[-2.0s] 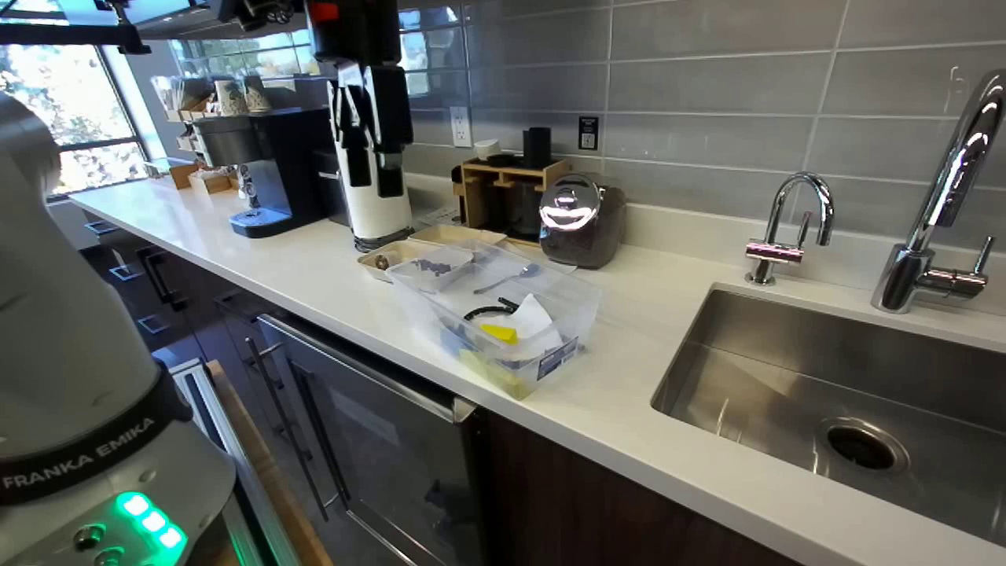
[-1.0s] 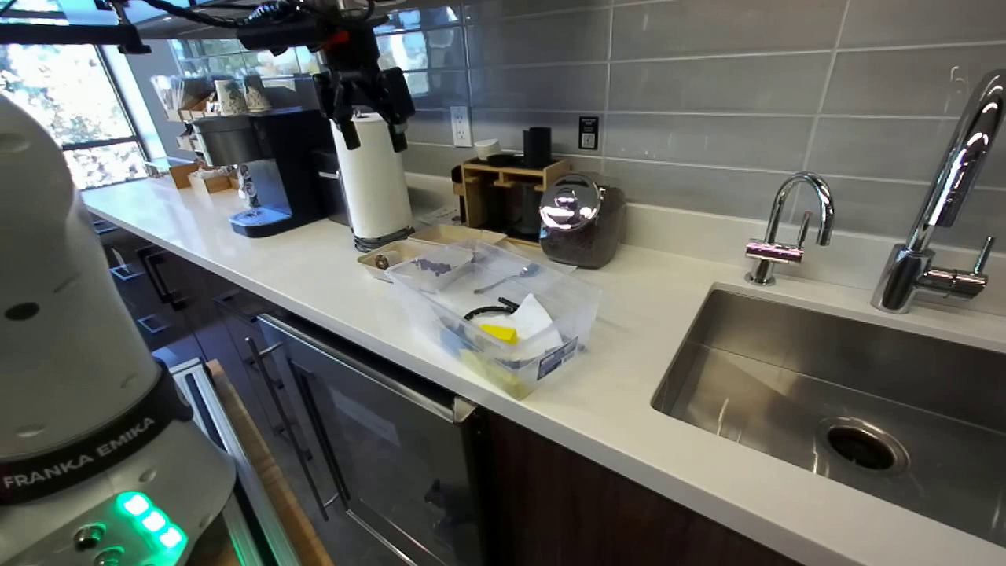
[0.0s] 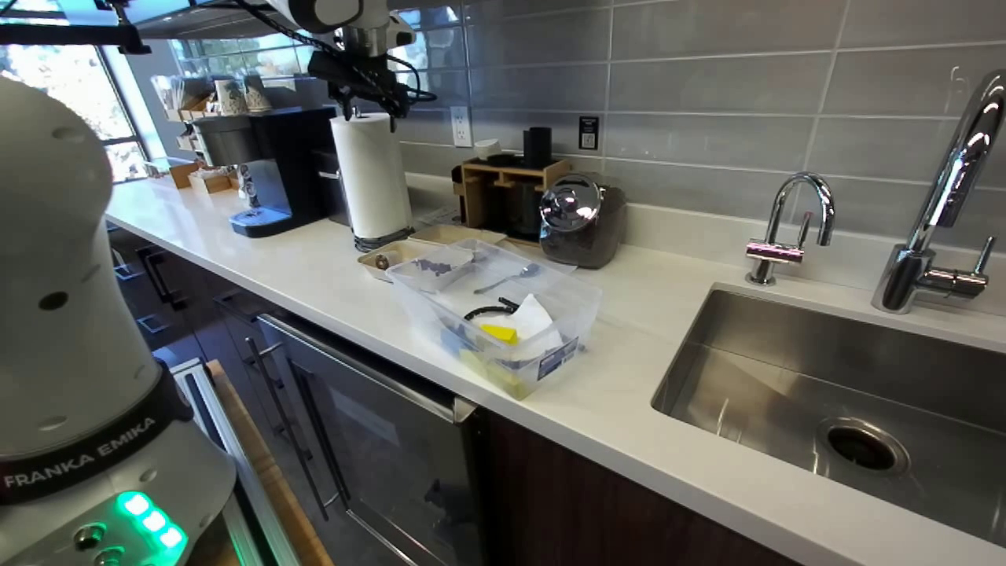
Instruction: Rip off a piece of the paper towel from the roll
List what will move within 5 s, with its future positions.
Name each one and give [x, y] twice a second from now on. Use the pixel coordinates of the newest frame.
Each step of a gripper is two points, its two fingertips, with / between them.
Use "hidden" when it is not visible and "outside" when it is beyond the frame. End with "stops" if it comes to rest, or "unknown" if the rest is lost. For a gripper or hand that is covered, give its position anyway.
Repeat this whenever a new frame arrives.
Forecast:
gripper: [393, 129]/[352, 119] [397, 131]/[357, 120] [407, 123]/[368, 114] [420, 128]/[386, 119] [421, 127]/[392, 117] [416, 127]/[403, 122] [405, 126]/[404, 126] [411, 130]/[398, 127] [427, 127]/[394, 126] [418, 131]/[390, 133] [409, 142]/[401, 144]

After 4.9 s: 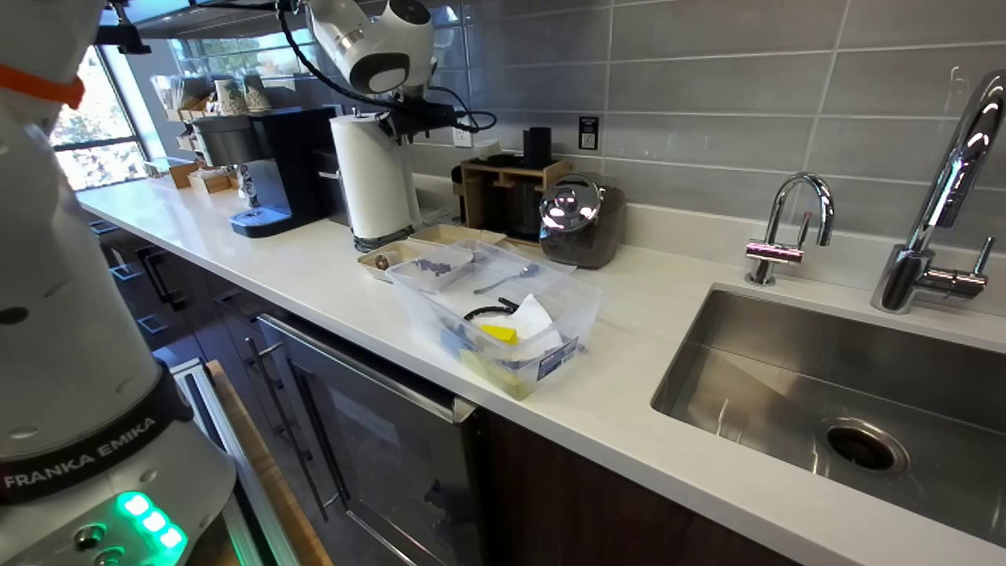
white paper towel sheet: [404, 178] [402, 178] [403, 178] [404, 179] [405, 182] [399, 194] [398, 198] [407, 201] [418, 202] stops
gripper: [411, 140]/[400, 142] [404, 149]/[404, 149] [406, 153]/[406, 154] [404, 159]/[403, 159] [398, 174]/[397, 174] [384, 209]/[383, 209] [384, 209]/[383, 209] [395, 203]/[395, 203] [411, 191]/[411, 191] [415, 185]/[414, 185] [407, 182]/[407, 182]

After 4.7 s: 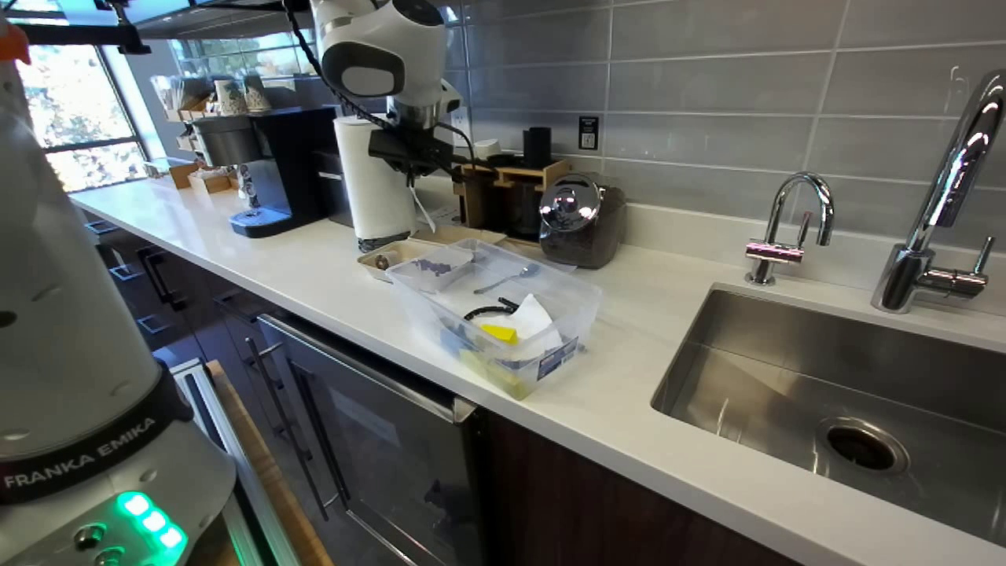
white paper towel sheet: [421, 208] [416, 209] [419, 215] [426, 225] [460, 223] [495, 222] [510, 225] [520, 235] [519, 262] [520, 288] [520, 289]
gripper: [412, 184]/[411, 184] [407, 184]/[406, 184] [417, 192]/[416, 192] [419, 196]/[419, 196] [450, 202]/[450, 202] [494, 199]/[493, 199] [495, 201]/[494, 201] [510, 215]/[510, 215] [519, 225]/[503, 229] [518, 237]/[483, 237] [500, 204]/[462, 198]

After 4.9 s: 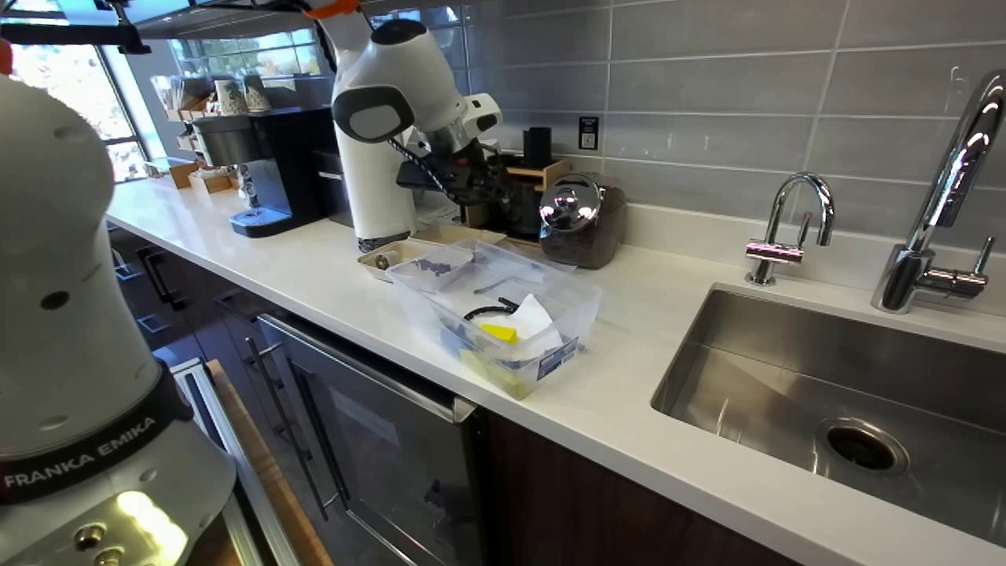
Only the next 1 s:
gripper: [506, 208]/[468, 204] [482, 220]/[445, 208] [479, 194]/[441, 183]

